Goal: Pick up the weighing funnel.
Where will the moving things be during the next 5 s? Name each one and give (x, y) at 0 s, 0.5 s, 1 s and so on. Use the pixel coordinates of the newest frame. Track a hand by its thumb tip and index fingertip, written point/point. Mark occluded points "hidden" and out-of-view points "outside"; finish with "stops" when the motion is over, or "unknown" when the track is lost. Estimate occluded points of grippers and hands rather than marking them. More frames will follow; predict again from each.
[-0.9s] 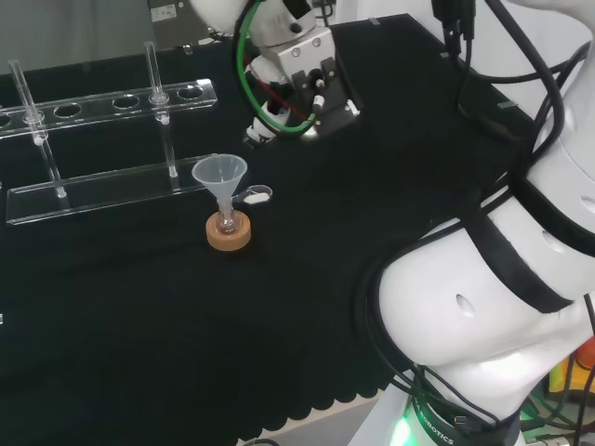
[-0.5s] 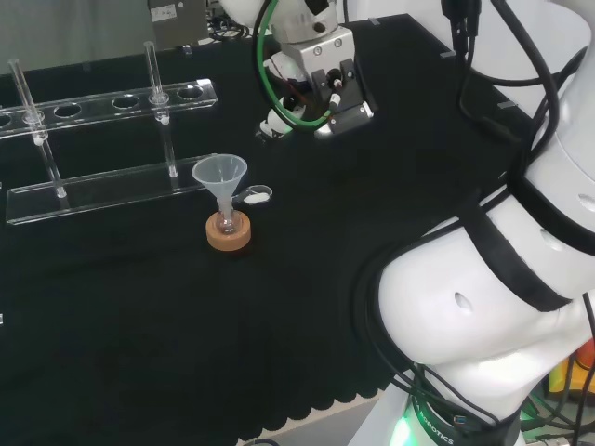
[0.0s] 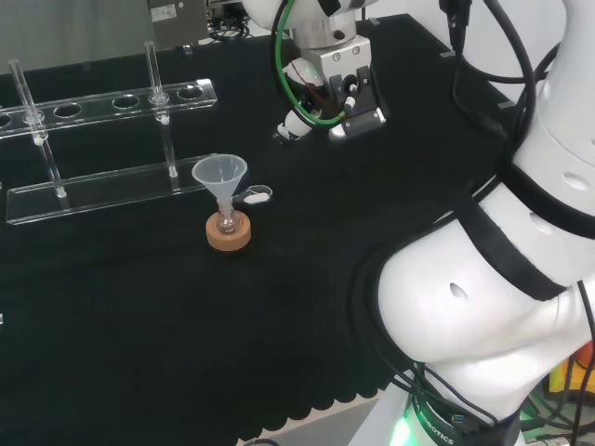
robot hand: (277, 139)/(318, 117) (291, 151)/(330, 126) (289, 164)/(327, 138) (280, 180)/(317, 153) (270, 190)/(306, 162) (264, 196)/(298, 167) (259, 201)/(292, 172) (257, 205)/(287, 176) (254, 209)/(283, 179) stops

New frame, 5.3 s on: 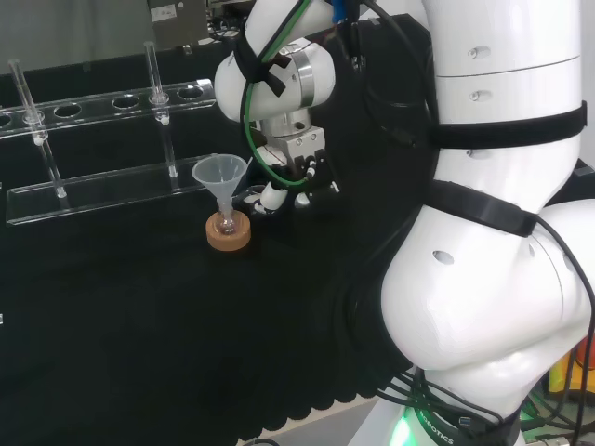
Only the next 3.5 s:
glass weighing funnel with white powder: (252, 195) (252, 195) (252, 195) (252, 195) (251, 195) (256, 186) (265, 170) (276, 157)
robot hand: (252, 212)/(276, 181) (251, 213)/(271, 182) (250, 213)/(266, 184) (248, 212)/(261, 184) (247, 210)/(256, 184) (253, 200)/(260, 174) (265, 184)/(273, 159) (281, 172)/(288, 147)

